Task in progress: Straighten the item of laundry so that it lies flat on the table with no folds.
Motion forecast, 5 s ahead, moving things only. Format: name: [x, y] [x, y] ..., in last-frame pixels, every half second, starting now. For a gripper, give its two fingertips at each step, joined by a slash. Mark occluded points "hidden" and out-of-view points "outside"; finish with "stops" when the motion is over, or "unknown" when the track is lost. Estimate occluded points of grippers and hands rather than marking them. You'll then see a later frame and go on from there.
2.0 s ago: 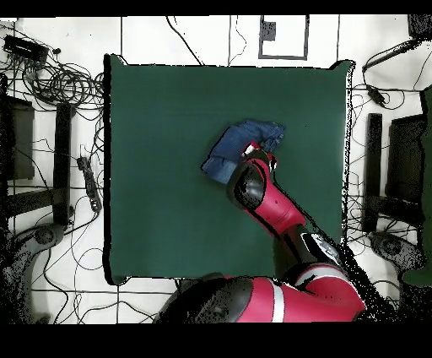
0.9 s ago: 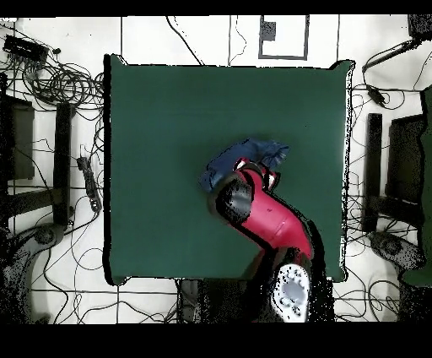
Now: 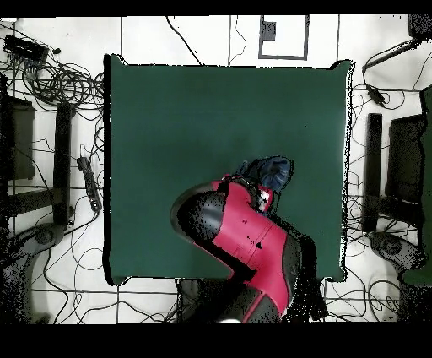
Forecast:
blue denim jeans: [252, 187] [260, 197] [271, 186] [273, 177] [270, 174] [260, 173] [246, 176] [242, 181] [247, 181] stops
gripper: [262, 184]/[264, 185] [266, 197]/[269, 198] [289, 176]/[291, 178] [294, 161]/[296, 162] [287, 155]/[290, 156] [271, 152]/[273, 153] [245, 159]/[247, 160] [245, 165]/[247, 166] [252, 163]/[262, 170] [251, 156]/[262, 165] [260, 157]/[269, 169]

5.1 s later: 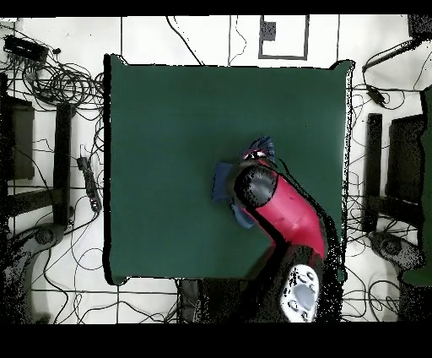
blue denim jeans: [248, 181] [248, 181] [248, 181] [248, 181] [248, 181] [248, 181] [249, 181] [252, 182] [254, 182] [256, 183] [259, 184]
gripper: [262, 157]/[270, 169] [282, 161]/[291, 172] [270, 151]/[280, 160] [255, 142]/[266, 151] [251, 144]/[262, 152] [243, 146]/[254, 154] [241, 151]/[251, 160] [248, 156]/[259, 164] [253, 160]/[264, 168] [256, 160]/[266, 169] [262, 163]/[272, 172]

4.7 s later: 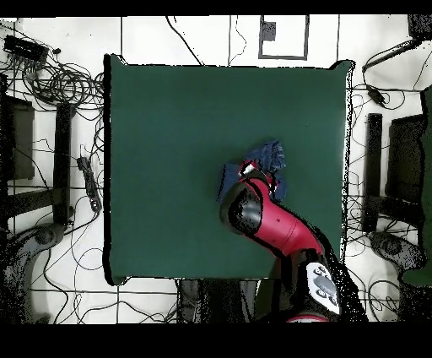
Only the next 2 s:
blue denim jeans: [257, 183] [260, 185] [263, 186] stops
gripper: [260, 161]/[270, 170] [266, 167]/[276, 177] [278, 173]/[287, 182] stops

